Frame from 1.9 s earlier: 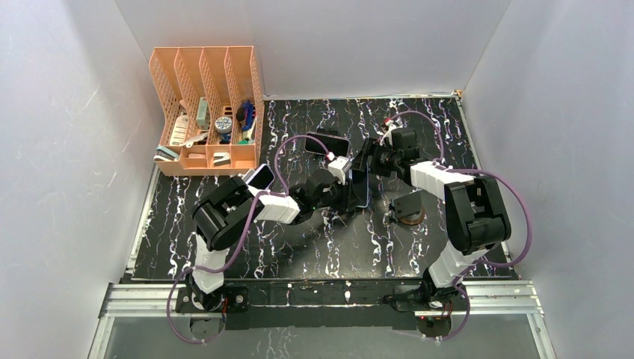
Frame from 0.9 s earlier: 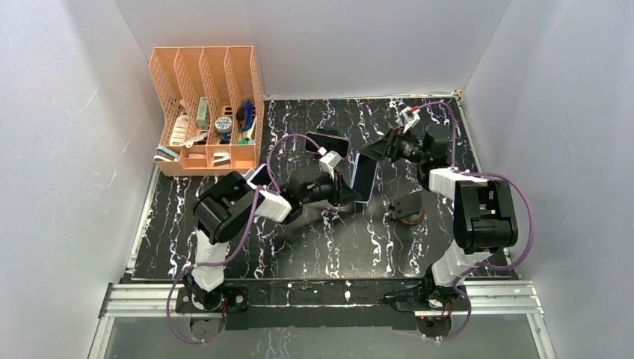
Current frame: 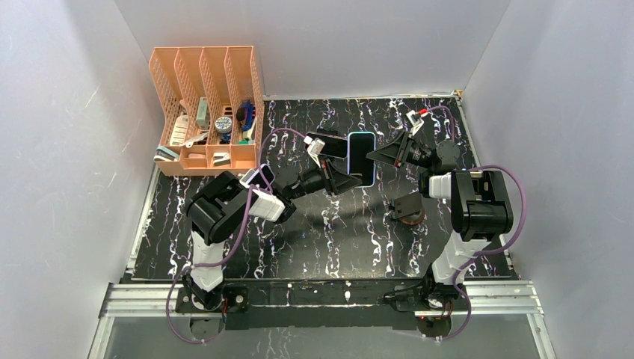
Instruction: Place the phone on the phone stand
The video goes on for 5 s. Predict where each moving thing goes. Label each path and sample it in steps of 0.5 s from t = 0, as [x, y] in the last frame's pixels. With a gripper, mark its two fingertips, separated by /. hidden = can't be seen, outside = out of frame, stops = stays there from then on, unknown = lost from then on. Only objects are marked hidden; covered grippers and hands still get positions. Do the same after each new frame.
phone in light blue case: [361, 159] [361, 165] [361, 168] [362, 169] [363, 167] [364, 151] [386, 159] [402, 180] [404, 201] stops
robot's left gripper: [362, 180]/[363, 181] [361, 185]/[362, 186] [361, 188]/[362, 189] [362, 189]/[362, 189] [362, 189]/[363, 190] [355, 169]/[362, 175] [327, 158]/[344, 168] [301, 156]/[325, 167] [295, 159]/[320, 171] stops
robot's right gripper: [367, 153]/[367, 153] [368, 143]/[367, 142] [365, 144]/[364, 145] [362, 146]/[361, 146] [359, 148]/[358, 148] [364, 128]/[364, 128] [385, 134]/[386, 134] [403, 160]/[404, 160] [402, 183]/[403, 183] stops

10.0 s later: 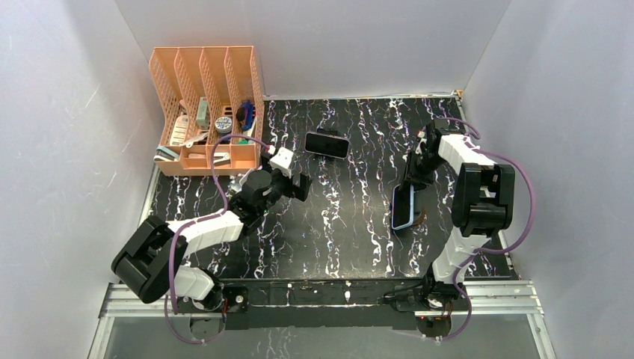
phone in light blue case: [402, 206] [402, 206] [402, 206] [401, 205] [400, 203] [393, 185] [386, 167] [380, 169] [375, 179] [368, 180] [355, 178]
robot's left gripper: [288, 165]/[313, 178] [288, 165]/[313, 178] [288, 166]/[313, 178] [288, 165]/[313, 178] [287, 166]/[312, 179] [311, 178]/[330, 193] [348, 184]/[356, 191] [364, 168]/[368, 176] [374, 159]/[375, 165] [372, 165]/[372, 165] [354, 167]/[354, 167]
robot's right gripper: [401, 190]/[407, 192] [402, 190]/[408, 192] [402, 190]/[409, 193] [402, 190]/[406, 191] [402, 186]/[404, 187] [401, 161]/[403, 161] [393, 141]/[395, 141] [383, 149]/[385, 149] [372, 161]/[374, 161] [368, 159]/[369, 159] [366, 142]/[377, 142]

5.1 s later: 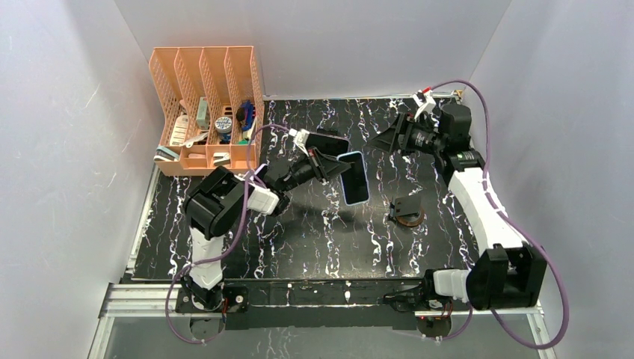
phone in light blue case: [354, 178] [335, 142] [329, 130] [334, 132] [340, 133] [338, 133] [337, 134] [341, 133] [365, 126] [389, 181] [400, 196]
robot's left gripper: [350, 164]/[351, 164] [322, 127]/[323, 127] [316, 121]/[317, 120] [320, 121]/[320, 120] [327, 122]/[327, 122] [326, 122]/[327, 121] [324, 123]/[325, 123] [318, 125]/[325, 121] [312, 129]/[323, 128] [304, 125]/[318, 134] [303, 131]/[316, 143]
robot's right gripper: [367, 141]/[379, 141] [367, 156]/[373, 159] [357, 149]/[362, 148] [349, 148]/[352, 147] [347, 146]/[348, 145] [346, 145]/[347, 145] [346, 146]/[346, 146] [347, 143]/[347, 143] [375, 119]/[376, 118] [395, 182]/[397, 182] [417, 201]/[419, 201]

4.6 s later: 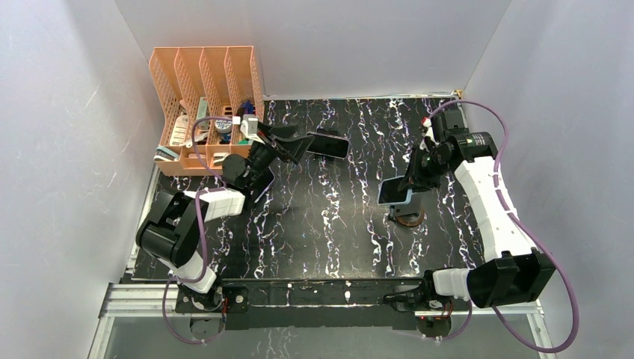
phone in light blue case: [395, 190] [401, 198] [407, 205] [408, 203] [408, 200] [410, 192] [411, 199] stops
robot's left gripper: [300, 125]/[314, 135] [304, 135]/[316, 147] [305, 138]/[317, 151] [306, 139]/[317, 152] [306, 141]/[317, 153] [307, 145]/[317, 154] [308, 146]/[317, 154] stops
robot's right gripper: [401, 190]/[403, 190] [418, 202]/[420, 203] [413, 204]/[415, 204] [411, 202]/[413, 202] [413, 199]/[415, 199] [416, 188]/[418, 188] [420, 192]/[422, 193] [416, 201]/[417, 202] [419, 197]/[421, 198] [416, 201]/[417, 202] [417, 202]/[418, 204]

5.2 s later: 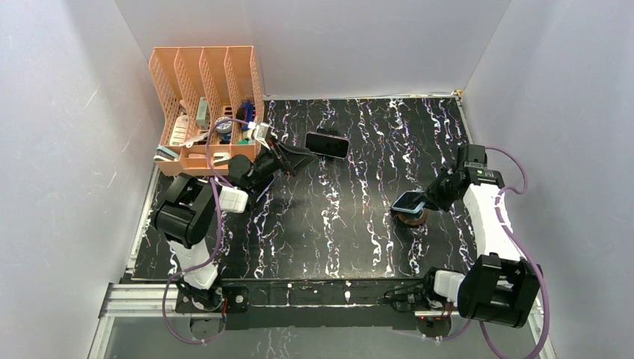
phone in light blue case: [410, 202] [415, 203] [416, 201] [415, 201] [414, 200] [408, 192] [393, 173] [376, 160] [360, 168] stops
black phone stand with round base: [410, 209] [411, 209] [411, 209] [411, 209] [411, 209] [405, 201] [388, 185] [377, 170] [363, 179] stops
robot's right gripper: [417, 202]/[419, 203] [421, 203]/[426, 208] [420, 204]/[435, 218] [417, 206]/[427, 216] [417, 202]/[422, 207] [413, 188]/[416, 192] [394, 170]/[395, 172] [374, 148]/[377, 147] [356, 164]/[357, 162] [359, 171]/[361, 169] [364, 165]/[368, 163]

